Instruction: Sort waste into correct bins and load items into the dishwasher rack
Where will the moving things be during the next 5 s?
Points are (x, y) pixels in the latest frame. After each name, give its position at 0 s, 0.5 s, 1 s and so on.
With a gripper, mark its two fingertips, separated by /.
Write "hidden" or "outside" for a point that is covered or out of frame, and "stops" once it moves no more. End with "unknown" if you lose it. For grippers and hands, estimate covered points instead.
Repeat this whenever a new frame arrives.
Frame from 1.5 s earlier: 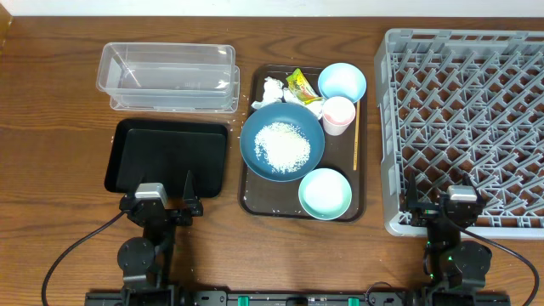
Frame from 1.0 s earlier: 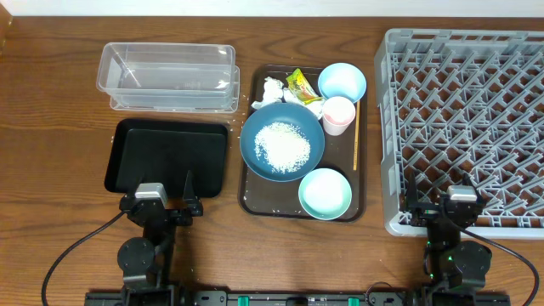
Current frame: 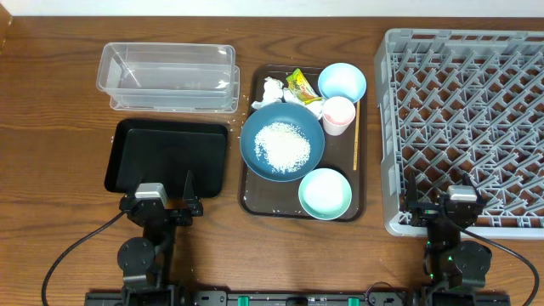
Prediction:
left gripper: (139, 172)/(190, 170) (146, 170)/(196, 171) (153, 168)/(202, 172) (161, 166)/(208, 172) (178, 161)/(212, 172) (218, 110)/(241, 128) (272, 105)/(282, 124) (244, 104)/(255, 123) (238, 102)/(250, 127) (273, 128)/(306, 141) (308, 136)/(342, 150)

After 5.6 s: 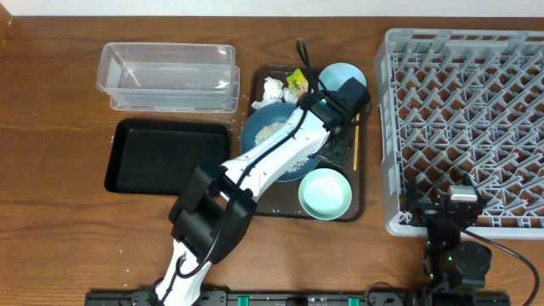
left gripper: (308, 146)/(340, 159) (308, 148)/(337, 161) (308, 150)/(334, 162) (308, 151)/(332, 163) (308, 151)/(333, 163) (309, 149)/(335, 162) (309, 148)/(335, 161) (309, 150)/(336, 163) (310, 152)/(335, 164) (314, 154)/(333, 164) (314, 152)/(327, 158)

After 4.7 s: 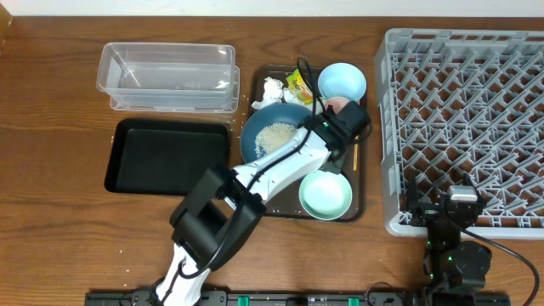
dark blue plate: (282, 142) (278, 142) (277, 139) (270, 134) (246, 122) (217, 123) (203, 132) (206, 134) (209, 136) (204, 138) (200, 139)
white rice: (282, 147) (279, 147) (278, 143) (271, 138) (245, 127) (216, 133) (202, 146) (201, 149) (200, 151) (194, 153) (184, 159)
left gripper: (315, 155)/(332, 163) (314, 150)/(324, 155) (313, 144)/(320, 147) (308, 140)/(315, 143) (286, 126)/(293, 129) (251, 114)/(258, 116) (227, 111)/(234, 112) (226, 112)/(232, 112) (225, 114)/(231, 111) (216, 115)/(221, 112) (205, 115)/(211, 112)

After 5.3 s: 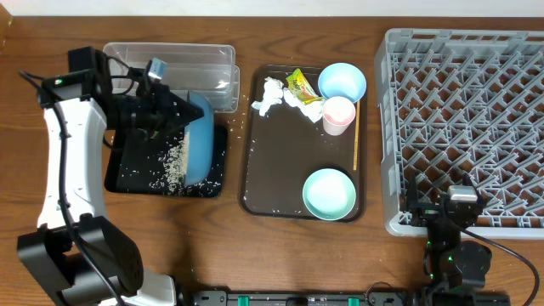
dark blue plate: (197, 139) (184, 139) (178, 142) (167, 143) (167, 136) (167, 142) (168, 148) (170, 150) (167, 150) (165, 148) (150, 146)
left gripper: (199, 115)/(205, 112) (179, 115)/(185, 112) (169, 119)/(175, 116) (154, 122)/(159, 120) (152, 118)/(157, 115) (150, 120)/(155, 117) (147, 122)/(152, 120) (149, 125)/(154, 123) (151, 129)/(156, 126) (152, 130)/(158, 127) (148, 126)/(154, 123)

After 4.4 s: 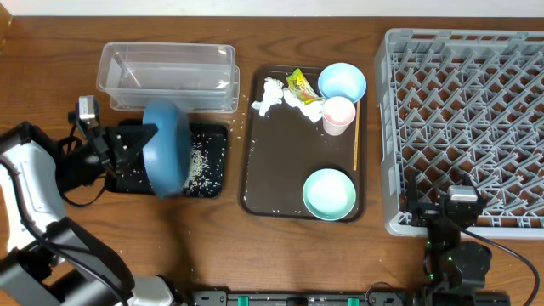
dark blue plate: (167, 148) (152, 146) (137, 145) (138, 144) (227, 136) (276, 138) (283, 143) (282, 147) (282, 151) stops
left gripper: (152, 130)/(158, 128) (149, 126)/(154, 124) (145, 123)/(151, 120) (164, 126)/(171, 126) (260, 139)/(267, 140) (308, 149)/(315, 152) (314, 155)/(321, 158) (313, 158)/(323, 161) (310, 159)/(325, 164) (273, 149)/(290, 158) (212, 130)/(229, 147)

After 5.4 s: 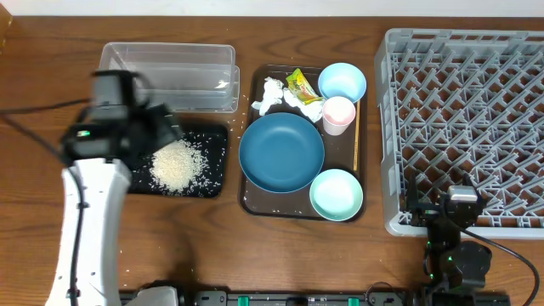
left gripper: (163, 115)/(180, 138) (124, 119)/(145, 142) (113, 119)/(135, 142) (105, 116)/(128, 141) stops
right gripper: (412, 173)/(466, 173) (412, 173)/(466, 173) (413, 170)/(469, 167) (405, 160)/(463, 146) (373, 138)/(413, 92) (341, 115)/(364, 38) (284, 104)/(278, 44) (270, 102)/(263, 48) (267, 102)/(267, 48) (260, 138)/(249, 87) (254, 174)/(232, 127)

